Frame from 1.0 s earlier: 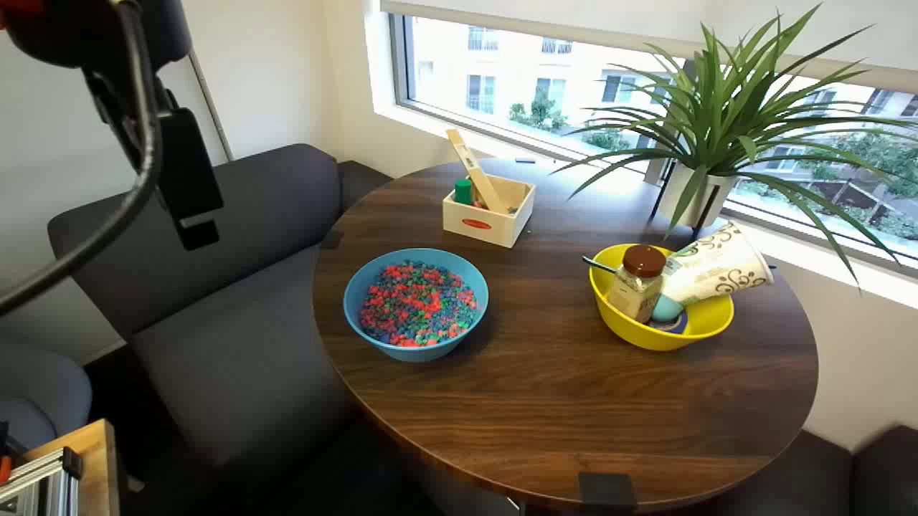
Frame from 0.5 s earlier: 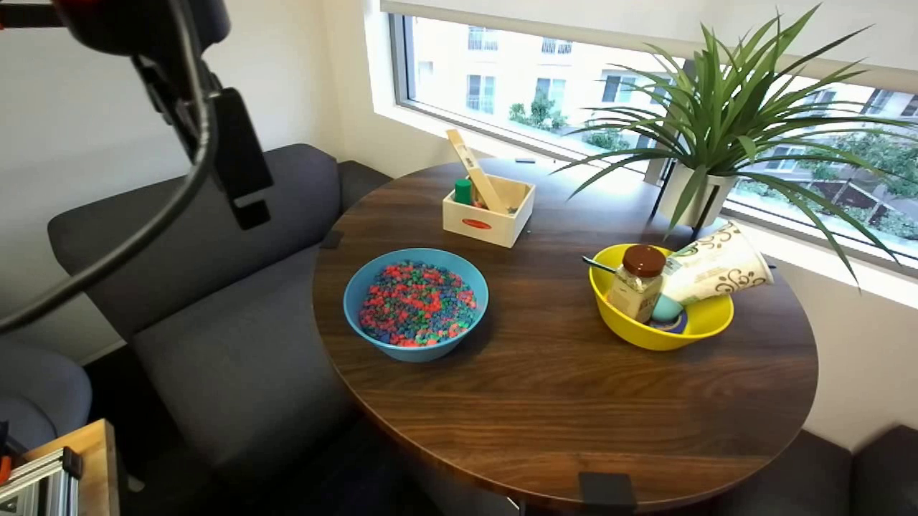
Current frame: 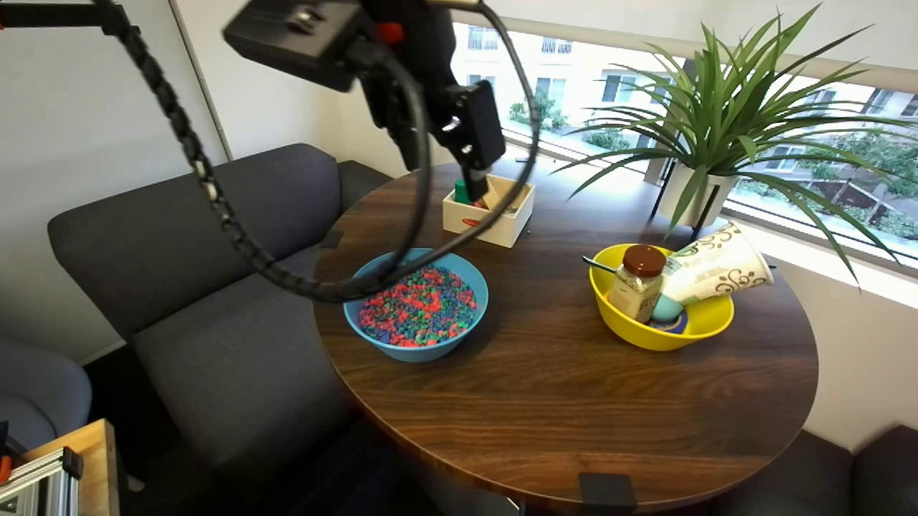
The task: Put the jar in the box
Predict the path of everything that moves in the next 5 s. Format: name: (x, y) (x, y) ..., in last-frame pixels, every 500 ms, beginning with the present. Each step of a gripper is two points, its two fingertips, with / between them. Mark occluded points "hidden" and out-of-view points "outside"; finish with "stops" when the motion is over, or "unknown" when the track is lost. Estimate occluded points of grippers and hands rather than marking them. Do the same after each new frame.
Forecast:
spice jar with brown lid: (637, 284) (637, 284) (637, 284) (637, 284) (637, 284) (630, 288) (594, 246) (544, 180) (493, 114) (472, 111) (468, 127)
gripper: (481, 197)/(422, 171) (611, 247)/(545, 217) (641, 277)/(578, 241) (647, 297)/(592, 259) (673, 299)/(621, 262) (658, 299)/(629, 279) (643, 269)/(613, 249) (577, 141)/(548, 129) (496, 99)/(471, 88) (493, 111)/(470, 100) (484, 132)/(462, 123)

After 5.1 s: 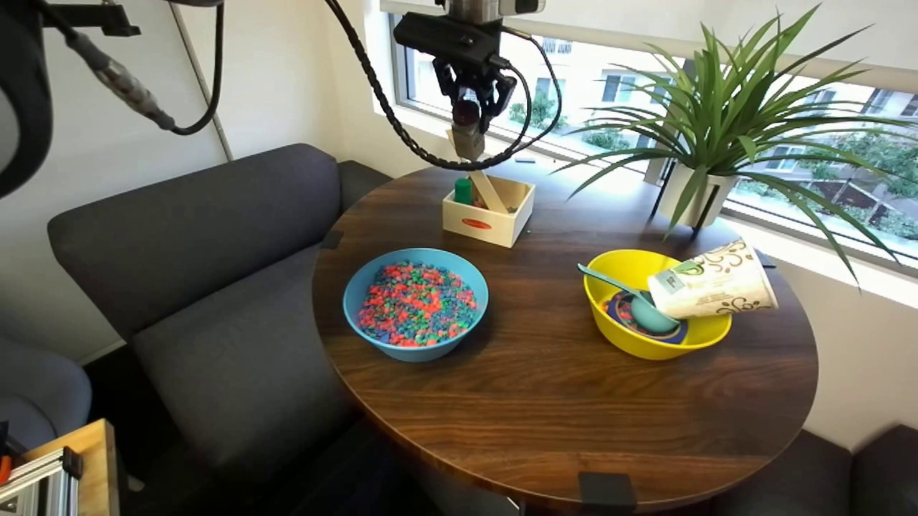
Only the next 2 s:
spice jar with brown lid: (468, 129) (494, 141) (505, 166) (496, 184) (490, 193)
gripper: (484, 132)/(463, 123) (509, 139)/(488, 133) (522, 162)/(501, 159) (515, 184)/(494, 181) (510, 184)/(481, 179)

